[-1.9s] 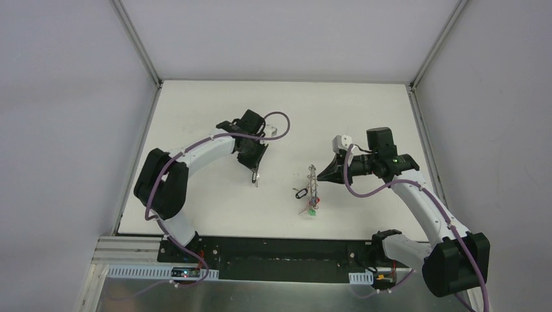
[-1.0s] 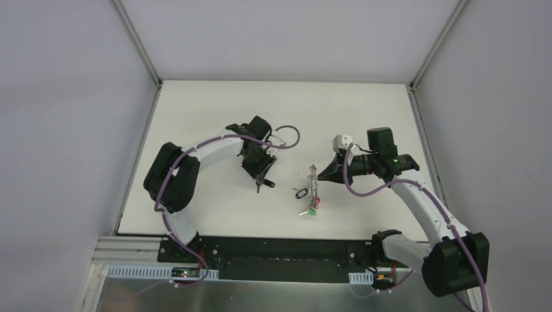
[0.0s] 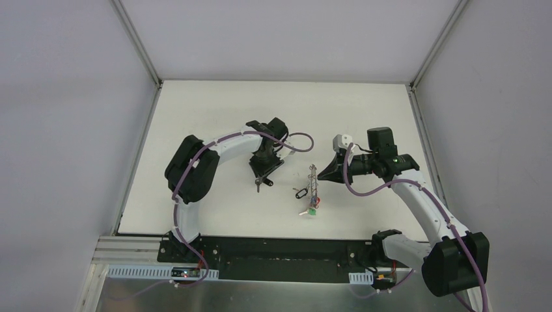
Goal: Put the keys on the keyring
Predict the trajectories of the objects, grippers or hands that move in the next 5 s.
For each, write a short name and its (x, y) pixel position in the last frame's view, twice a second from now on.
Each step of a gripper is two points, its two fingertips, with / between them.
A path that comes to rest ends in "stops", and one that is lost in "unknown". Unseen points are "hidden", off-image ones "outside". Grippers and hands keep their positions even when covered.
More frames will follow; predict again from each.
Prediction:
key with black tag: (264, 184) (263, 183) (263, 180) (264, 179) (268, 175) (277, 175) (282, 179) (285, 180) stops
keyring with coloured tagged keys: (311, 191) (311, 191) (311, 191) (311, 191) (310, 192) (304, 194) (294, 198) stops
robot's left gripper: (259, 177)/(262, 181) (259, 179)/(261, 182) (260, 180)/(261, 181) (262, 178)/(262, 178) (268, 176)/(268, 176) (279, 166)/(279, 167) (283, 177)/(283, 178) (285, 176)/(285, 177) (288, 179)/(287, 180) (288, 181)/(288, 182) (286, 184)/(286, 184)
robot's right gripper: (317, 177)/(317, 177) (318, 177)/(318, 177) (318, 178)/(318, 178) (318, 178)/(318, 178) (317, 177)/(317, 177) (305, 182)/(305, 182) (297, 183)/(297, 183) (293, 186)/(293, 186) stops

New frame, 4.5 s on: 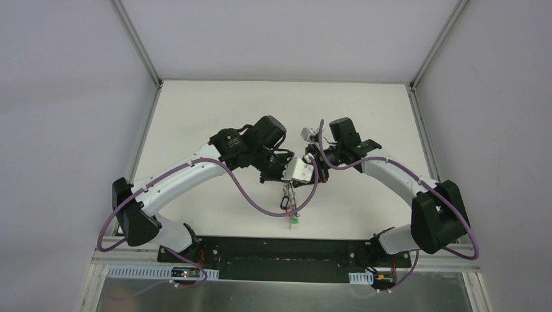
key with black tag: (287, 184) (287, 183) (286, 183) (286, 181) (291, 175) (292, 174) (292, 171) (293, 171) (293, 172) (288, 175) (283, 177)
keyring with coloured tagged keys: (291, 200) (292, 198) (292, 196) (294, 193) (295, 188) (294, 186) (294, 184) (294, 184) (293, 185) (288, 189) (283, 192)
robot's left gripper: (288, 181)/(288, 182) (286, 184)/(286, 185) (287, 183)/(286, 184) (288, 177)/(287, 181) (286, 162)/(287, 171) (294, 165)/(295, 174) (294, 161)/(295, 169) (297, 165)/(297, 169) (298, 166)/(298, 169) (297, 167)/(297, 168) (284, 169)/(284, 169)
robot's right gripper: (293, 185)/(293, 185) (293, 185)/(293, 185) (291, 180)/(291, 180) (293, 173)/(293, 173) (296, 168)/(296, 168) (297, 167)/(297, 167) stops

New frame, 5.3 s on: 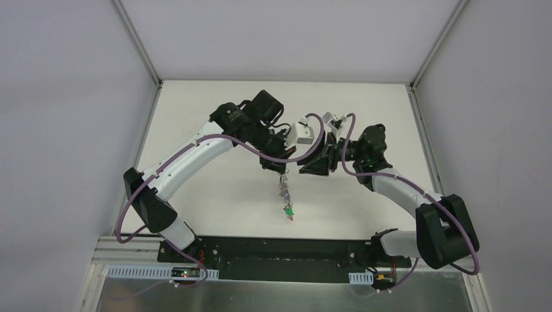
key with black tag: (283, 178) (285, 178) (289, 178) (291, 174) (296, 165) (300, 163) (302, 164) (303, 165) (303, 162) (297, 164) (292, 167)
keyring with coloured tagged keys: (285, 194) (288, 190) (291, 189) (294, 186) (296, 177) (297, 173) (299, 172) (301, 172) (303, 171) (294, 179) (290, 182)
robot's left gripper: (286, 172)/(286, 172) (291, 173)/(291, 173) (292, 173)/(292, 173) (293, 168)/(293, 170) (296, 150)/(298, 156) (302, 150)/(304, 156) (304, 155)/(304, 158) (304, 156)/(304, 157) (304, 154)/(304, 154) (300, 152)/(301, 153) (297, 158)/(297, 159)
robot's right gripper: (299, 170)/(297, 162) (293, 169)/(291, 164) (292, 169)/(291, 167) (293, 166)/(293, 166) (302, 154)/(302, 154) (304, 151)/(304, 151) (306, 149)/(306, 149) (306, 149)/(306, 149) (306, 149)/(306, 149) (304, 151)/(304, 151) (302, 157)/(302, 157)

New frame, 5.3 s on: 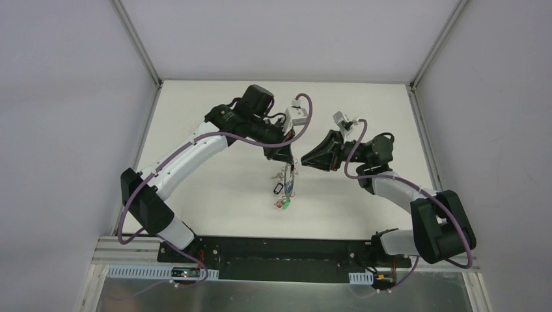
keyring with coloured tagged keys: (287, 184) (299, 184) (295, 187) (296, 185) (298, 181) (296, 179) (295, 180) (293, 184) stops

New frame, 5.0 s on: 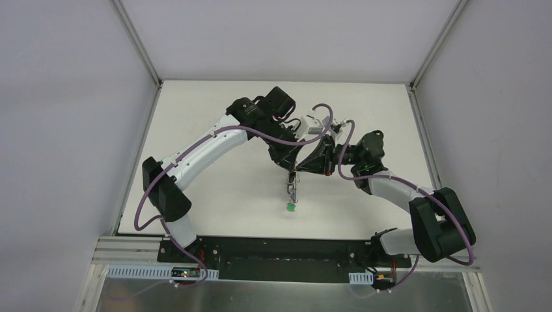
key with black tag: (292, 178) (295, 176) (294, 176) (295, 177) (297, 175) (301, 171) stops
keyring with coloured tagged keys: (293, 188) (298, 184) (297, 186) (297, 187) (299, 181) (302, 178) stops
robot's left gripper: (294, 170)/(295, 171) (298, 168)/(298, 169) (297, 169)/(298, 170) (297, 170)/(297, 170) (297, 165)/(298, 167) (296, 159)/(297, 164) (299, 158)/(299, 164) (301, 163)/(301, 164) (301, 163)/(301, 164) (302, 163)/(302, 164) (301, 158)/(302, 164)
robot's right gripper: (296, 167)/(296, 167) (298, 163)/(298, 162) (298, 162)/(297, 161) (297, 163)/(297, 163) (301, 159)/(301, 159) (304, 156)/(304, 156) (304, 156)/(304, 156) (304, 156)/(304, 156) (305, 155)/(305, 155) stops

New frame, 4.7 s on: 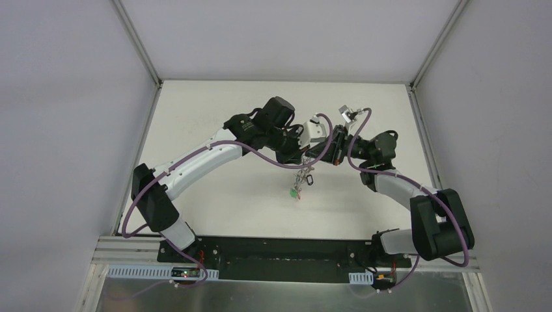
key with black tag: (305, 170) (305, 170) (306, 170) (305, 170) (303, 169) (300, 170) (297, 173) (293, 175) (292, 175) (295, 173) (300, 166)
robot's left gripper: (302, 162)/(302, 163) (300, 157)/(302, 165) (304, 157)/(306, 163) (306, 161)/(307, 163) (307, 162)/(307, 162) (292, 162)/(293, 163) (293, 165)/(294, 165) (295, 169)/(296, 169) (296, 169)/(296, 170) (294, 159)/(297, 164) (300, 149)/(303, 156)
robot's right gripper: (305, 152)/(305, 152) (306, 153)/(306, 153) (306, 154)/(306, 154) (306, 154)/(306, 154) (306, 154)/(306, 154) (307, 157)/(307, 155) (303, 162)/(302, 156) (298, 163)/(298, 159) (297, 163)/(297, 163) (300, 156)/(300, 156) (304, 150)/(304, 150)

